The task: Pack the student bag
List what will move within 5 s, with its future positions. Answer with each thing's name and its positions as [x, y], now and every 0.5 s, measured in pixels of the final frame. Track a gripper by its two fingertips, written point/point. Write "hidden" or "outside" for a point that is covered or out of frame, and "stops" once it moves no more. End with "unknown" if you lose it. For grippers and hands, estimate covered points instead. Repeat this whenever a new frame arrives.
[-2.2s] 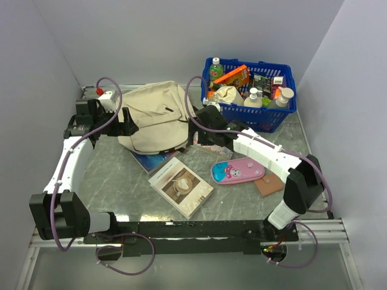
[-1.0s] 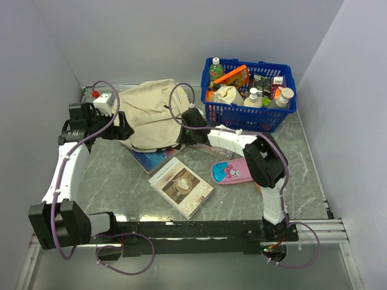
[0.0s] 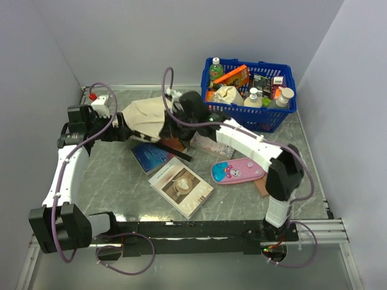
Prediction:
beige canvas backpack: [149, 120] [156, 150] [157, 155] [157, 155] [156, 155] [151, 159] [150, 165] [149, 168] stops
robot's left gripper: [114, 131]/[132, 132] [123, 128]/[140, 133] [135, 137]/[151, 145] [132, 109]/[148, 118] [134, 119]/[142, 124] [119, 137]/[119, 137] [99, 149]/[111, 156] [147, 140]/[152, 155] [150, 135]/[154, 148] [152, 139]/[154, 152] [155, 146]/[155, 146]
robot's right gripper: [160, 136]/[160, 136] [187, 178]/[187, 178] [195, 183]/[204, 179] [187, 154]/[195, 149] [190, 160]/[198, 156] [190, 155]/[195, 153] [176, 145]/[183, 142] [181, 153]/[190, 150] [187, 149]/[196, 146] stops

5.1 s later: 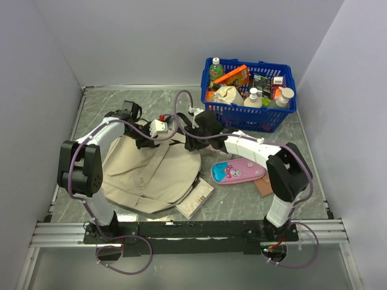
beige canvas backpack: [149, 169] [149, 169] [149, 169] [149, 169] [149, 169] [148, 169] [148, 169] [146, 172] [144, 176] [140, 181] [141, 182]
robot's left gripper: [154, 147]/[154, 147] [154, 146]/[154, 146] [152, 150]/[153, 156] [154, 132]/[154, 143] [124, 108]/[129, 120] [120, 131]/[127, 143] [123, 136]/[124, 137] [125, 141]/[125, 141] [126, 147]/[126, 148] [119, 126]/[126, 134] [134, 144]/[136, 153]
robot's right gripper: [185, 147]/[193, 144] [187, 142]/[193, 140] [184, 145]/[190, 143] [186, 145]/[192, 143] [177, 138]/[184, 134] [154, 139]/[160, 134] [155, 144]/[161, 140] [157, 144]/[157, 144] [152, 151]/[152, 151] [149, 152]/[149, 152] [158, 153]/[163, 148]

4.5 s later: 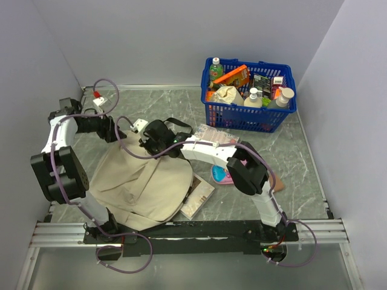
beige canvas backpack: [140, 181] [141, 182] [141, 182] [141, 182] [141, 182] [141, 182] [142, 180] [150, 172] stops
book with coffee cup cover: [183, 188] [183, 188] [183, 188] [183, 188] [183, 188] [183, 188] [183, 188] [190, 185] stops
robot's left gripper: [120, 128]/[127, 136] [135, 143]/[137, 153] [149, 139]/[147, 155] [151, 148]/[147, 162] [149, 154]/[149, 155] [147, 155]/[147, 155] [144, 165]/[144, 165] [140, 172]/[140, 172] [135, 184]/[135, 186] [141, 159]/[144, 167] [125, 154]/[130, 158]
robot's right gripper: [148, 153]/[149, 152] [160, 152]/[166, 147] [172, 153]/[179, 147] [175, 157]/[182, 153] [176, 157]/[181, 154] [177, 154]/[177, 154] [181, 149]/[181, 149] [188, 140]/[188, 140] [190, 137]/[195, 137] [172, 141]/[183, 139] [158, 149]/[167, 146]

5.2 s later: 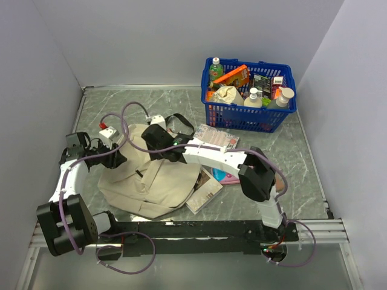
beige canvas backpack: [151, 171] [151, 171] [152, 173] [152, 174] [152, 174] [152, 174] [152, 174] [152, 174] [155, 170] [158, 166] [158, 166]
book with coffee cup cover: [191, 184] [191, 184] [193, 187] [194, 188] [194, 188] [194, 189] [195, 189] [195, 189] [196, 190] stops
robot's left gripper: [122, 156]/[127, 159] [121, 156]/[126, 160] [119, 158]/[124, 161] [117, 157]/[122, 160] [147, 150]/[151, 156] [153, 162]/[158, 170] [151, 161]/[157, 169] [152, 167]/[154, 171] [152, 154]/[152, 154] stops
robot's right gripper: [153, 153]/[162, 150] [155, 157]/[162, 153] [162, 161]/[168, 158] [169, 165]/[170, 165] [168, 165]/[168, 165] [169, 166]/[169, 166] [169, 166]/[169, 166] [169, 166]/[169, 166] [174, 163]/[182, 162] [240, 164]/[257, 175] [271, 178]/[282, 196]

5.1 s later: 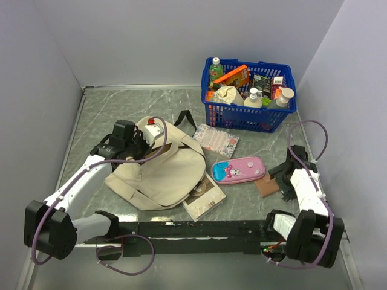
brown leather wallet: [268, 184] [268, 184] [268, 184] [269, 184] [254, 172] [214, 153] [191, 154] [179, 156] [187, 161] [184, 164] [182, 160]
robot's right gripper: [272, 180]/[283, 198] [270, 174]/[280, 192] [271, 175]/[281, 192] [275, 175]/[281, 184] [265, 160]/[273, 170] [211, 139]/[221, 146] [174, 133]/[183, 141] [174, 147]/[191, 155] [182, 150]/[196, 154] [185, 152]/[189, 154] [187, 152]/[187, 152]

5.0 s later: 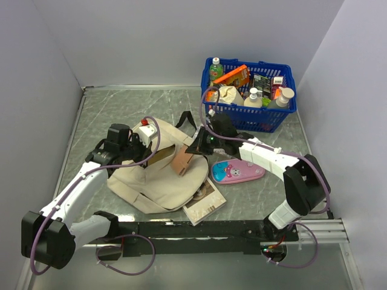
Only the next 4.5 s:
brown leather wallet: [183, 160] [175, 157] [167, 153] [160, 150] [154, 156] [155, 156] [157, 156] hidden hidden hidden
robot's left gripper: [153, 155]/[153, 155] [153, 155]/[153, 155] [153, 155]/[153, 155] [153, 152]/[153, 152] [154, 153]/[154, 153] [155, 155]/[155, 155] [155, 155]/[155, 155] [154, 153]/[158, 158] [128, 152]/[137, 159] [113, 159]/[122, 164]
robot's right gripper: [188, 151]/[188, 151] [183, 150]/[183, 150] [174, 146]/[174, 146] [170, 141]/[170, 141] [155, 146]/[155, 146] [160, 158]/[168, 160] [171, 153]/[171, 153] [159, 156]/[159, 156] [190, 151]/[196, 151] [205, 149]/[211, 148]

